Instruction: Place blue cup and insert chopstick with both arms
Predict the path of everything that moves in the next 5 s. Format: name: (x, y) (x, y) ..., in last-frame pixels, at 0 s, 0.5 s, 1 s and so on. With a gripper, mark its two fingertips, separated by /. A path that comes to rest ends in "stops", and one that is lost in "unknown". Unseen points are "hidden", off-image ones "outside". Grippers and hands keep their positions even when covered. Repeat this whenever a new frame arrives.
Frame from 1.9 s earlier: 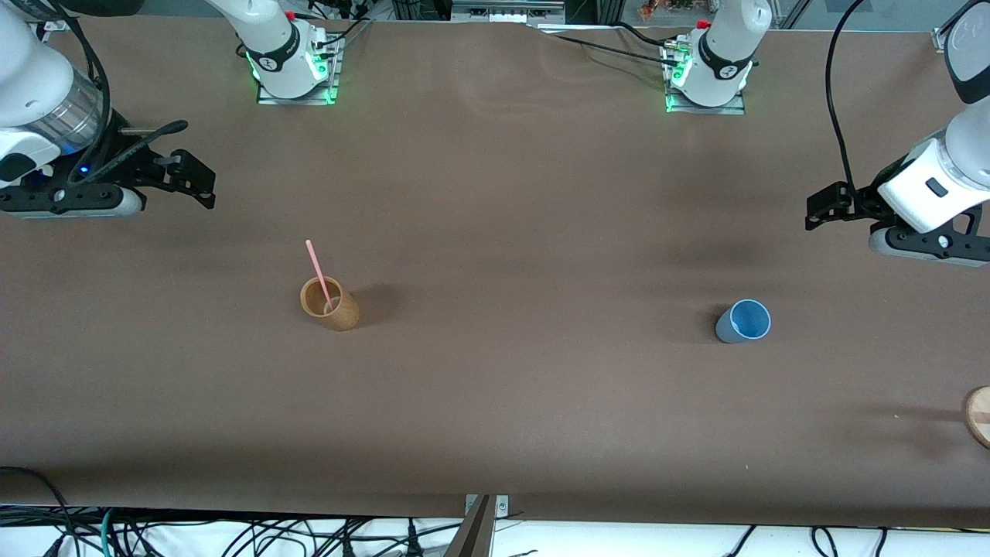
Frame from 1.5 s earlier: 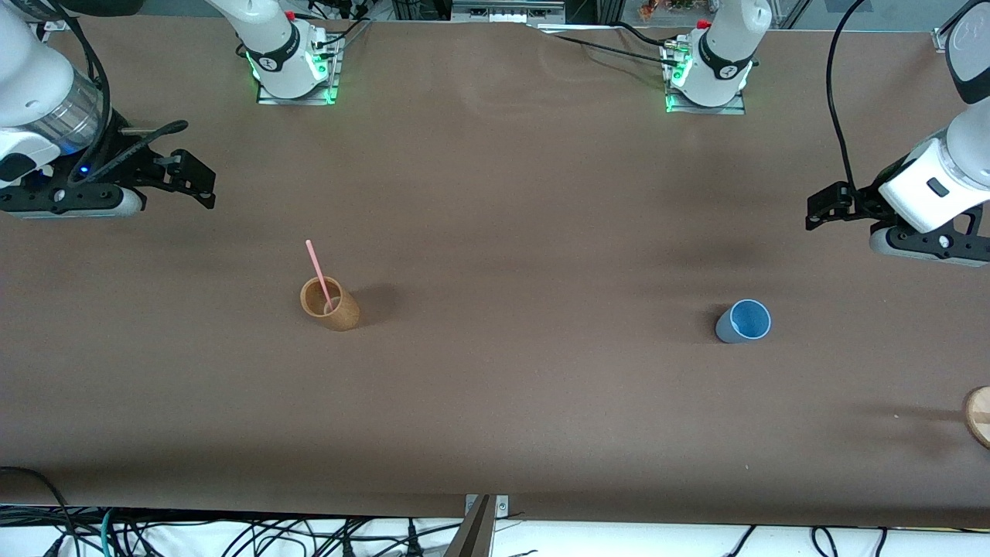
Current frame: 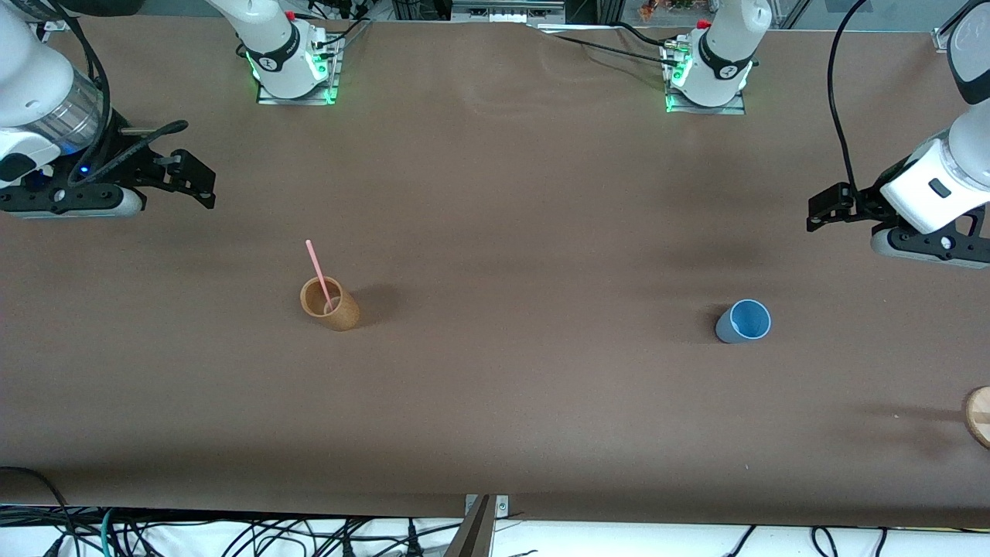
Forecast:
blue cup: (742, 322) (742, 322) (742, 322) (742, 322) (742, 322) (741, 322) (740, 322) (714, 316) (624, 285) (558, 256) (562, 252)
robot's left gripper: (811, 225)/(871, 234) (809, 219)/(868, 228) (811, 226)/(869, 233) (811, 267)/(866, 274) (775, 309)/(823, 318) (742, 318)/(784, 328) (748, 323)/(759, 326) (739, 324)/(741, 325) (629, 291)/(632, 292) (563, 261)/(571, 260) (586, 261)/(627, 257)
robot's right gripper: (147, 205)/(210, 204) (139, 205)/(201, 205) (141, 202)/(203, 197) (142, 200)/(205, 190) (143, 199)/(206, 189) (181, 220)/(240, 208) (259, 271)/(308, 259) (284, 282)/(327, 271) (299, 274)/(326, 268) (308, 273)/(322, 270) (318, 270)/(322, 270)

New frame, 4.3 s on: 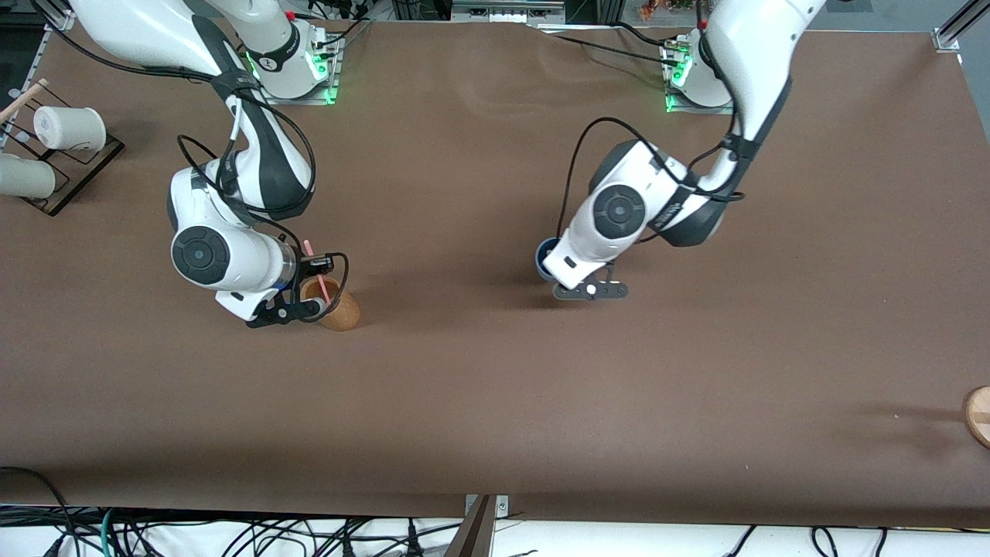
pink chopstick: (319, 278) (318, 276) (313, 268) (308, 259) (388, 229) (479, 195) (542, 180) (558, 191) (563, 209) (564, 218) (563, 224)
robot's left gripper: (571, 262)/(573, 262) (561, 269)/(586, 267) (660, 251)/(713, 241) (776, 245)/(835, 239) (767, 199)/(827, 195) stops
robot's right gripper: (305, 273)/(324, 269) (316, 271)/(322, 269) (317, 270)/(322, 270) (304, 250)/(308, 250) (314, 187)/(319, 185) (470, 152)/(474, 153) (552, 146)/(556, 147) (568, 153)/(573, 154) (571, 170)/(575, 171) (559, 181)/(577, 186) (519, 205)/(565, 216)

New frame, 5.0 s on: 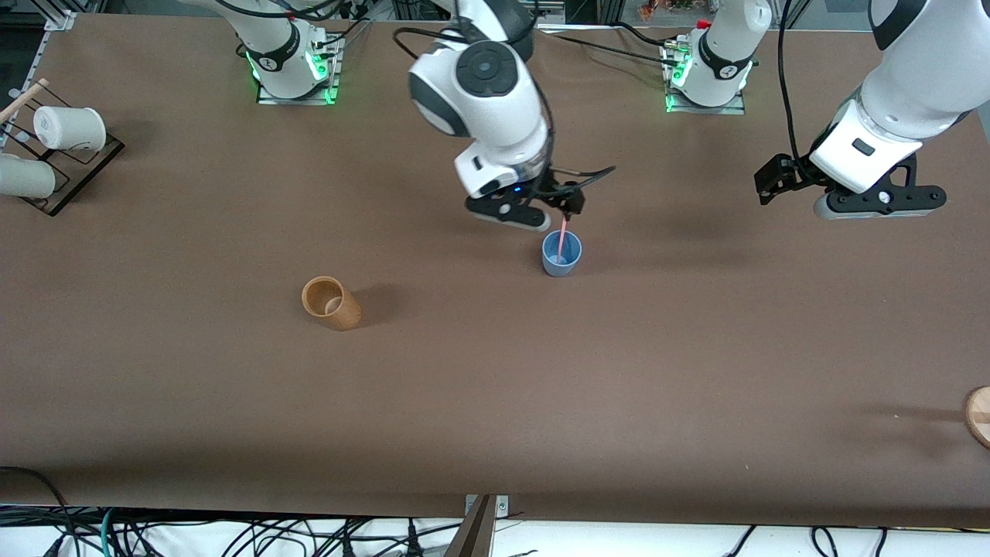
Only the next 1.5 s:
robot's right gripper: (522, 204)/(568, 214) (384, 224)/(438, 225) (208, 215)/(266, 203) (152, 203)/(212, 190)

